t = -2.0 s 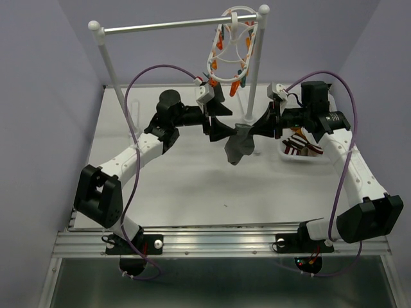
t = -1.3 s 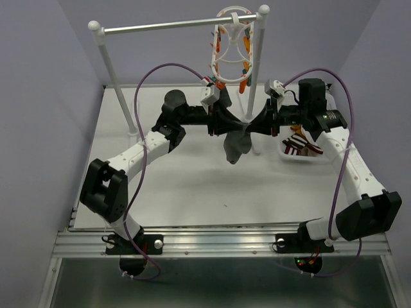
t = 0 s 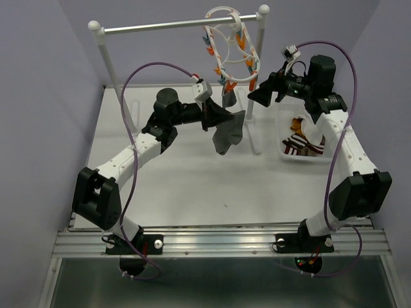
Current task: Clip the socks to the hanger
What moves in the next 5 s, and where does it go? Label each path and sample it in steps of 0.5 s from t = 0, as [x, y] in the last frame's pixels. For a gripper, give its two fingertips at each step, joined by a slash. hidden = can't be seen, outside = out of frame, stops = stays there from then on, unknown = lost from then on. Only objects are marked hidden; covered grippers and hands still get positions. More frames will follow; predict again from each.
grey sock: [229, 132] [226, 118] [225, 119] [224, 117] [220, 114] [218, 112] [218, 111] [218, 111] [218, 110] [219, 110] [226, 113]
robot's left gripper: [233, 115]/[233, 115] [230, 103]/[230, 103] [229, 101]/[229, 101] [228, 99]/[228, 99] [223, 95]/[223, 95] [221, 94]/[221, 94] [221, 93]/[221, 93] stops
robot's right gripper: [247, 95]/[258, 86] [248, 94]/[256, 83] [248, 88]/[255, 76] [247, 91]/[255, 79] [246, 94]/[252, 80] [245, 90]/[251, 76] [245, 91]/[248, 77] [243, 92]/[246, 79] [244, 89]/[246, 79] [245, 84]/[246, 80] [245, 82]/[246, 78]

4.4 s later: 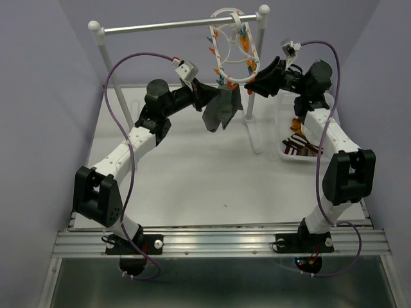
grey sock: [218, 110] [225, 113] [232, 115] [240, 118] [239, 114] [242, 114] stops
grey sock: [231, 107] [229, 109] [226, 111] [224, 114] [226, 110] stops
robot's left gripper: [219, 90]/[219, 90] [219, 90]/[219, 90] [230, 102]/[230, 102] [243, 96]/[243, 96] [244, 97]/[244, 97] [247, 96]/[247, 96] [248, 95]/[248, 95] [249, 95]/[249, 95] [249, 97]/[249, 97] stops

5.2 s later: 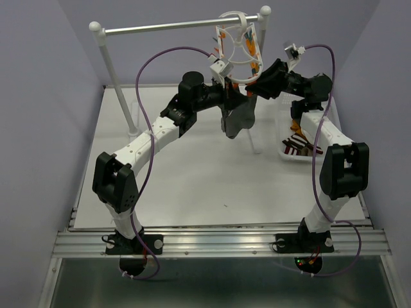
robot's left gripper: [248, 98]/[248, 98] [249, 99]/[249, 99] [249, 99]/[249, 99] [248, 98]/[248, 98] [248, 99]/[248, 99] [248, 97]/[248, 97] [249, 97]/[249, 97] [249, 100]/[249, 100] [250, 101]/[250, 101] [249, 99]/[249, 99] [238, 95]/[251, 107]
robot's right gripper: [245, 86]/[245, 82] [245, 86]/[244, 81] [245, 86]/[244, 82] [244, 90]/[244, 86] [244, 90]/[244, 85] [244, 92]/[244, 88] [246, 92]/[245, 87] [245, 92]/[245, 88] [245, 94]/[245, 91] [246, 102]/[243, 90] [246, 104]/[246, 89]

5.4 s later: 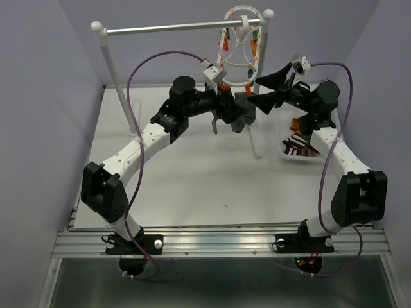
grey sock: [243, 112] [242, 111] [245, 112] [250, 113] [252, 109] stops
grey sock: [219, 110] [222, 105] [225, 111] [231, 111] stops
robot's left gripper: [234, 97]/[247, 110] [198, 97]/[219, 106] [174, 102]/[197, 105] [177, 103]/[199, 107] [192, 106]/[211, 116] [215, 112]/[230, 126] [197, 75]/[218, 85] [188, 54]/[210, 57] [197, 61]/[217, 63] [206, 75]/[224, 80] [215, 74]/[233, 82]
robot's right gripper: [248, 95]/[256, 79] [267, 84]/[285, 79] [286, 94]/[306, 100] [287, 100]/[306, 108] [291, 99]/[311, 108] [291, 100]/[311, 109] [284, 106]/[304, 111] [271, 112]/[291, 114] [272, 111]/[293, 112] [273, 110]/[294, 111] [277, 112]/[298, 115]

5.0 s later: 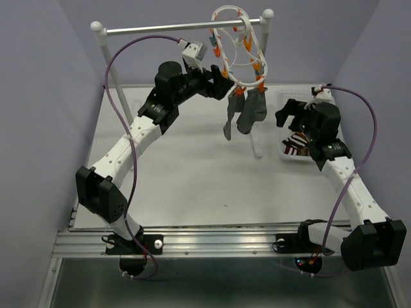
grey sock: [252, 110] [259, 110] [265, 110] [266, 109] [264, 109] [247, 111] [234, 113] [223, 115] [213, 117] [198, 118] [196, 114]
grey sock: [234, 112] [240, 114] [247, 117] [251, 117] [251, 117] [230, 110] [215, 104] [206, 108] [197, 113] [185, 112] [180, 107]
white round clip hanger with coloured pegs: [240, 49] [239, 50] [239, 52] [238, 51] [237, 50] [239, 49] [241, 48] [232, 50] [220, 52] [210, 53] [207, 52]
robot's left gripper: [215, 74]/[233, 82] [225, 76]/[243, 85] [244, 82]/[259, 92] [255, 80]/[270, 91] [248, 88]/[264, 103] [202, 93]/[225, 104] [179, 98]/[204, 104] [178, 97]/[203, 102] [176, 96]/[200, 100] [168, 94]/[194, 96] [167, 95]/[193, 97]
robot's right gripper: [278, 112]/[298, 115] [285, 112]/[307, 116] [287, 114]/[309, 118] [287, 114]/[309, 119] [284, 115]/[306, 119] [277, 79]/[298, 82] [250, 71]/[265, 71] [244, 73]/[258, 71] [215, 81]/[224, 78] [195, 85]/[205, 82] [206, 84]/[223, 81]

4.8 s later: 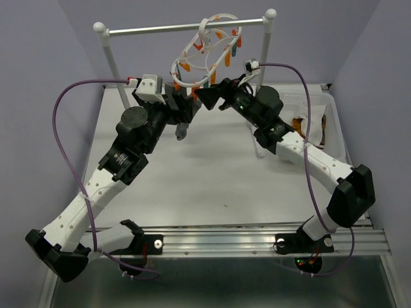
grey sock: [187, 117] [209, 111] [208, 117] [215, 117] [222, 115] [228, 111] [231, 108] [230, 110] [229, 109] [229, 110] [224, 112]
grey sock: [175, 107] [189, 108] [189, 116] [195, 116] [203, 118] [212, 117] [215, 115] [214, 116] [213, 115] [211, 116] [205, 116]
white sock: [311, 124] [311, 124] [311, 124] [311, 124] [311, 124] [311, 124] [311, 124] [311, 124] [312, 119] [284, 118] [225, 151]
robot's left gripper: [167, 95]/[192, 97] [171, 96]/[196, 98] [180, 99]/[204, 102] [213, 105]/[231, 118] [235, 109]/[250, 120] [225, 127]/[241, 137] [198, 130]/[218, 136] [189, 132]/[210, 135] [184, 128]/[206, 130] [167, 120]/[189, 117] [139, 136]/[158, 123]
robot's right gripper: [196, 88]/[211, 84] [219, 81]/[240, 80] [250, 80]/[272, 83] [250, 89]/[271, 90] [298, 88]/[318, 97] [304, 117]/[322, 123] [313, 118]/[321, 121] [318, 122]/[319, 122] [320, 108]/[320, 108] [301, 93]/[301, 93] [217, 140]/[217, 140]

